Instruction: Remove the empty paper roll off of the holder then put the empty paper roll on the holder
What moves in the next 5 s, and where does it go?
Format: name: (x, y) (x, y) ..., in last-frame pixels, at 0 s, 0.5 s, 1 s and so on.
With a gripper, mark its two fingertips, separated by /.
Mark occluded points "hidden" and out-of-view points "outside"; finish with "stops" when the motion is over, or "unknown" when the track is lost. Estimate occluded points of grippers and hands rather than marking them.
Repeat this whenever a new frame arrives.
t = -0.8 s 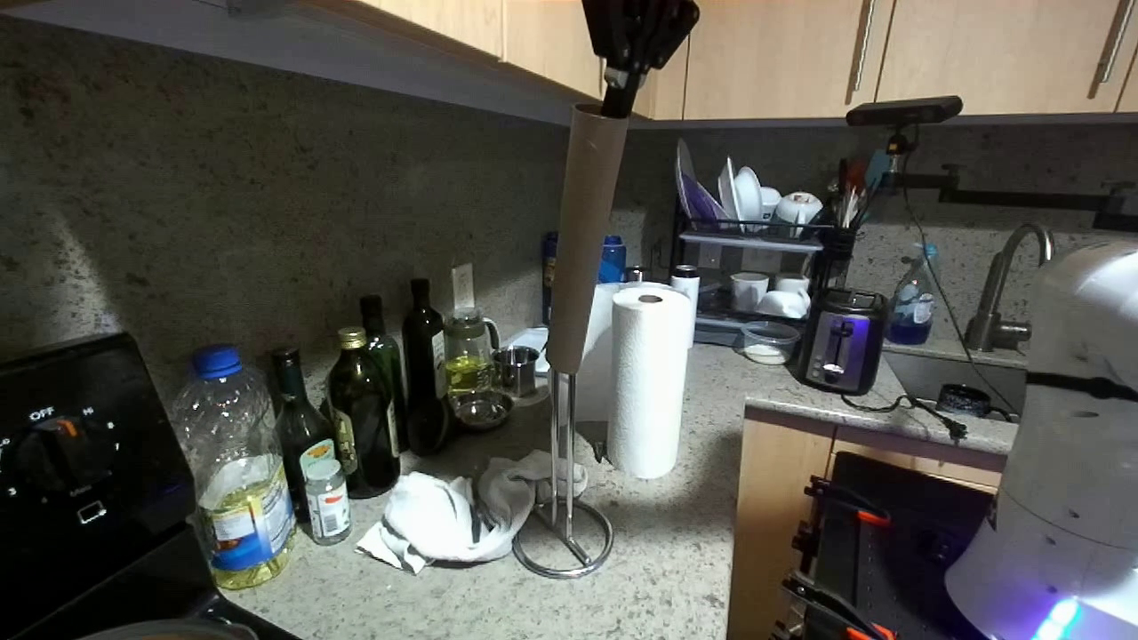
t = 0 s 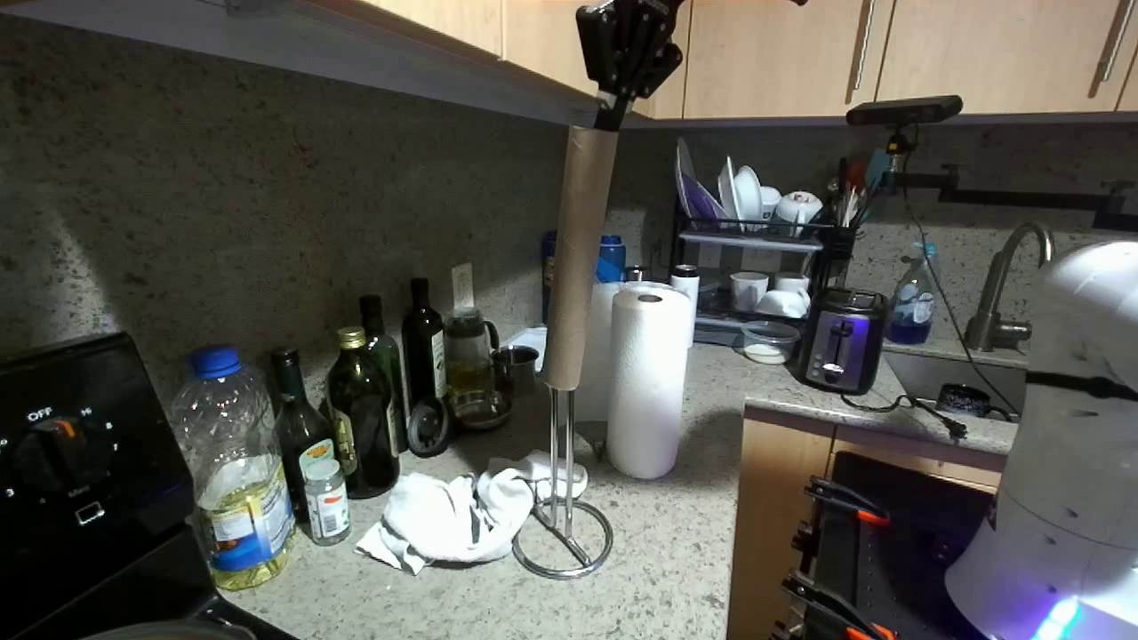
brown cardboard tube: (576, 256) (570, 284) (565, 305) (565, 339) (569, 371) (582, 394) (595, 405) (601, 408) (600, 427) (595, 455) (593, 455)
metal paper towel holder: (564, 450) (564, 450) (564, 450) (565, 451) (570, 453) (585, 457) (594, 462) stops
gripper: (601, 136)/(600, 136) (589, 166)/(589, 166) (577, 189)/(577, 188) (569, 226)/(568, 226) (569, 260)/(568, 260) (580, 287)/(580, 287) (598, 295)/(597, 295) (613, 298)/(613, 298) (620, 299)/(617, 299) (631, 290)/(605, 288) (628, 265)/(593, 262)

